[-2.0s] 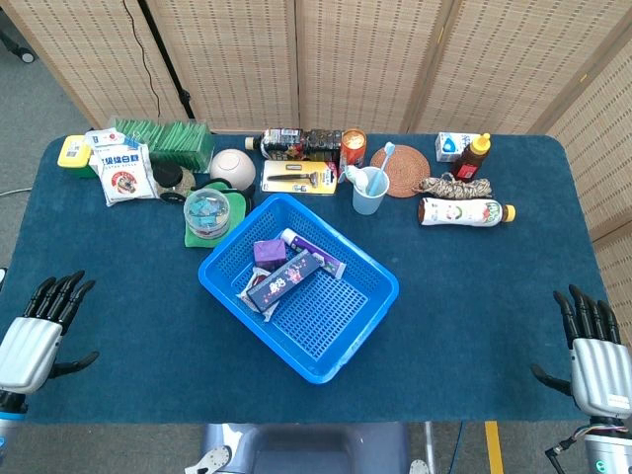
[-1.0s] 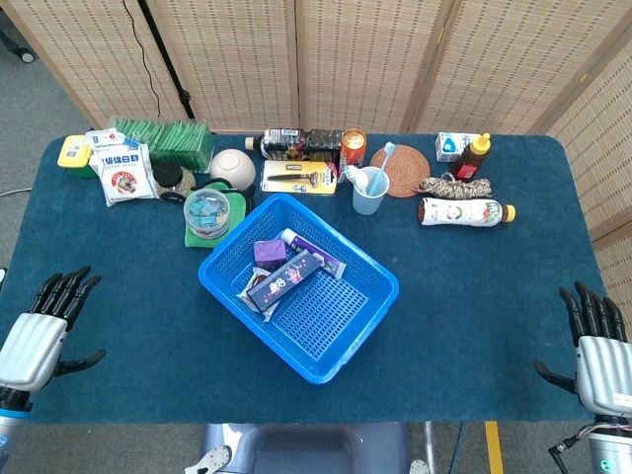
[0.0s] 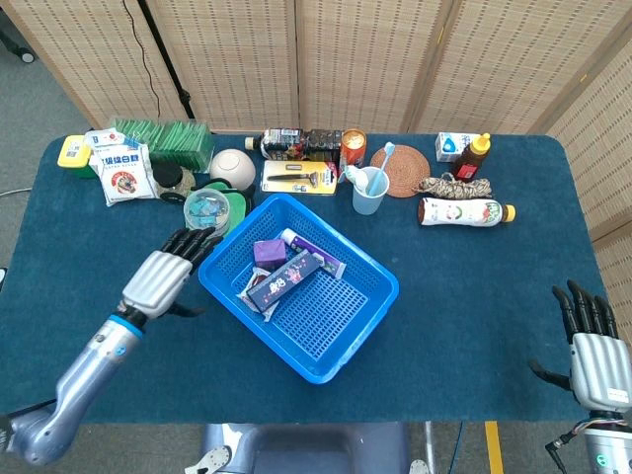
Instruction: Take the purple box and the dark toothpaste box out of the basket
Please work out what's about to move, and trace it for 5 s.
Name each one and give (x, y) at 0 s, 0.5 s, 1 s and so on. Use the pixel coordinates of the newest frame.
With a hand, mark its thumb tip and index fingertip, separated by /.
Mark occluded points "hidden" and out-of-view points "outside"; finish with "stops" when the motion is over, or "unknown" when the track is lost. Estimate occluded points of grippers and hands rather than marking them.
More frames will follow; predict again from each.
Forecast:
purple box: (270, 254) (270, 254) (270, 254) (270, 254) (269, 255) (268, 257) (266, 242) (241, 226) (171, 238) (155, 264) (202, 275)
dark toothpaste box: (283, 280) (283, 280) (283, 280) (283, 280) (285, 282) (302, 295) (308, 302) stops
left robot hand: (203, 310)/(222, 238) (256, 298)/(280, 231) (269, 285)/(288, 226) (272, 277)/(288, 226) (276, 273)/(290, 236) (269, 275)/(283, 239) (269, 258)/(280, 223) (247, 238)/(255, 208) (170, 248)/(176, 214) (138, 269)/(145, 228) (144, 275)/(140, 212)
right robot hand: (530, 362)/(553, 286) (538, 358)/(564, 284) (539, 357)/(567, 283) (539, 356)/(567, 282) (539, 356)/(567, 282) (541, 356)/(570, 282) (542, 355)/(573, 281) (542, 356)/(572, 282) (539, 358)/(568, 284) (534, 358)/(561, 284) (534, 356)/(561, 283)

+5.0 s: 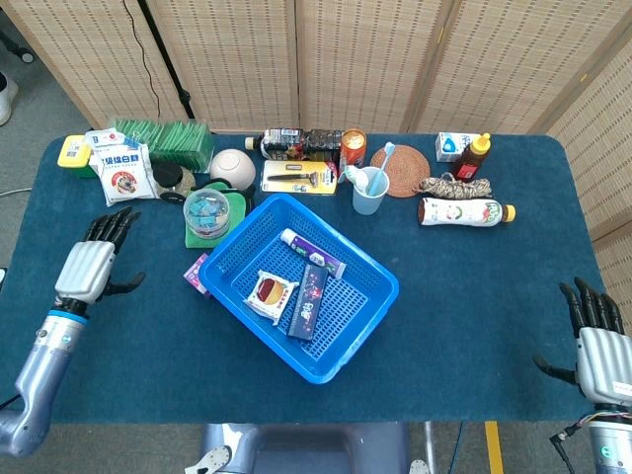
dark toothpaste box: (308, 302) (308, 302) (308, 302) (308, 302) (308, 302) (308, 302) (307, 302) (305, 301) (324, 316) (316, 311) (322, 266)
left robot hand: (144, 275)/(140, 212) (64, 309)/(50, 243) (50, 327)/(35, 260) (51, 329)/(37, 262) (53, 330)/(40, 263) (54, 331)/(43, 264) (56, 333)/(46, 265) (56, 334)/(46, 266) (56, 334)/(46, 267) (57, 335)/(49, 268) (59, 336)/(51, 269)
right robot hand: (534, 356)/(561, 283) (533, 326)/(550, 249) (446, 306)/(431, 232) (369, 302)/(333, 238) (346, 313)/(303, 258) (333, 311)/(295, 267) (325, 309)/(295, 278) (320, 307)/(295, 283) (327, 316)/(306, 298) (328, 312)/(302, 294) (336, 272)/(318, 230)

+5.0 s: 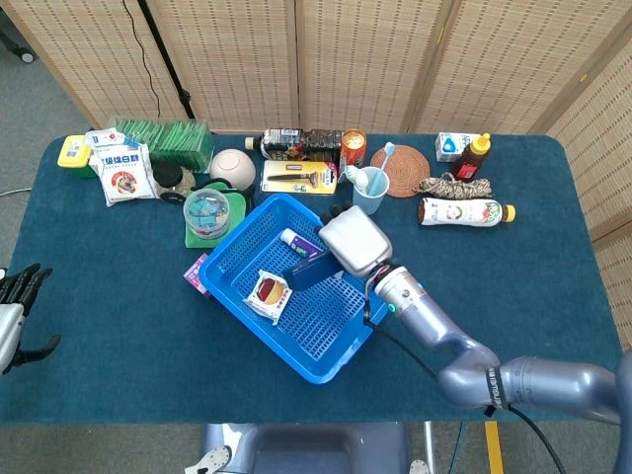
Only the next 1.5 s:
dark toothpaste box: (322, 266) (444, 212) (480, 242) (455, 257)
left robot hand: (59, 336)/(51, 269) (63, 338)/(57, 271) (66, 339)/(61, 272) (67, 340)/(63, 274)
right robot hand: (336, 272)/(318, 230) (464, 223)/(446, 180) (500, 255)/(487, 219) (478, 268)/(465, 226)

